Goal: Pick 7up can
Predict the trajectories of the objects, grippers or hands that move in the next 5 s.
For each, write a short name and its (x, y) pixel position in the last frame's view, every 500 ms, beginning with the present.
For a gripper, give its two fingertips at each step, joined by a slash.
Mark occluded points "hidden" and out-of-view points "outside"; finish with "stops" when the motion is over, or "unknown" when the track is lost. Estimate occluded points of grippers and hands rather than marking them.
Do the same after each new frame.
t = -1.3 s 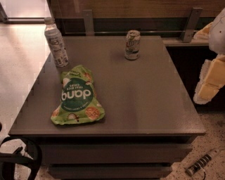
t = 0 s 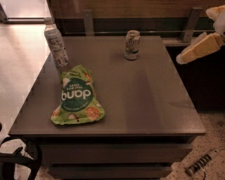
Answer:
robot gripper: (179, 60)/(208, 12) (165, 54)/(195, 16) (152, 49)/(181, 19) (148, 47)/(176, 20) (141, 45)/(167, 24) (135, 48)/(160, 29) (129, 50)/(153, 32) (125, 50)/(145, 35) (125, 47)/(134, 39) (125, 46)/(130, 39) (124, 46)/(128, 40)

